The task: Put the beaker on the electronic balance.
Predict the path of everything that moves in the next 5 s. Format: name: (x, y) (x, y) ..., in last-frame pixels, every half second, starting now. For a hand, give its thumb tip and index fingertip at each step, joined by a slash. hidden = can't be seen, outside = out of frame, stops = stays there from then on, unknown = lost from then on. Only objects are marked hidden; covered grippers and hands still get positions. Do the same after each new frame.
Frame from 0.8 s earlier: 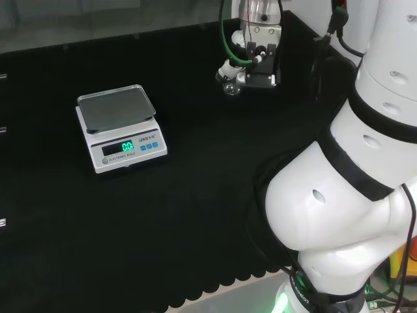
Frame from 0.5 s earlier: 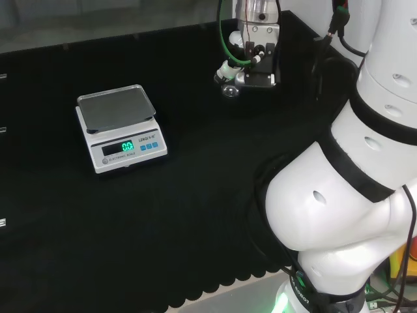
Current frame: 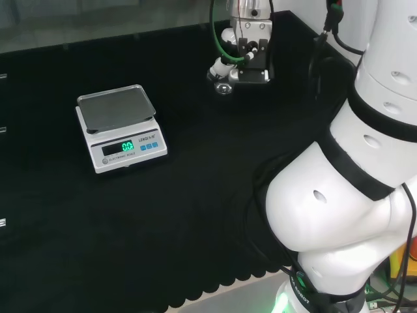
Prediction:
clear glass beaker: (225, 78) (201, 74) (178, 70) (157, 74) (139, 78) (131, 82) (122, 85) (118, 88) (109, 93) (108, 97) (108, 101)
robot hand: (233, 77)/(214, 79) (210, 72)/(191, 76) (188, 67)/(167, 72) (168, 70)/(147, 77) (151, 74)/(129, 81) (143, 78)/(121, 85) (132, 81)/(111, 88) (128, 84)/(108, 91) (115, 88)/(98, 95) (112, 92)/(97, 99) (111, 96)/(97, 103)

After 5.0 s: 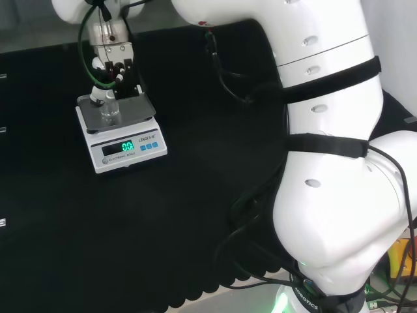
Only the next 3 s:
clear glass beaker: (108, 101) (117, 99) stops
robot hand: (111, 96)/(97, 103) (118, 96)/(106, 102) (114, 98)/(103, 103) (117, 98)/(104, 105) (118, 97)/(94, 105) (120, 90)/(90, 95) (121, 85)/(89, 87)

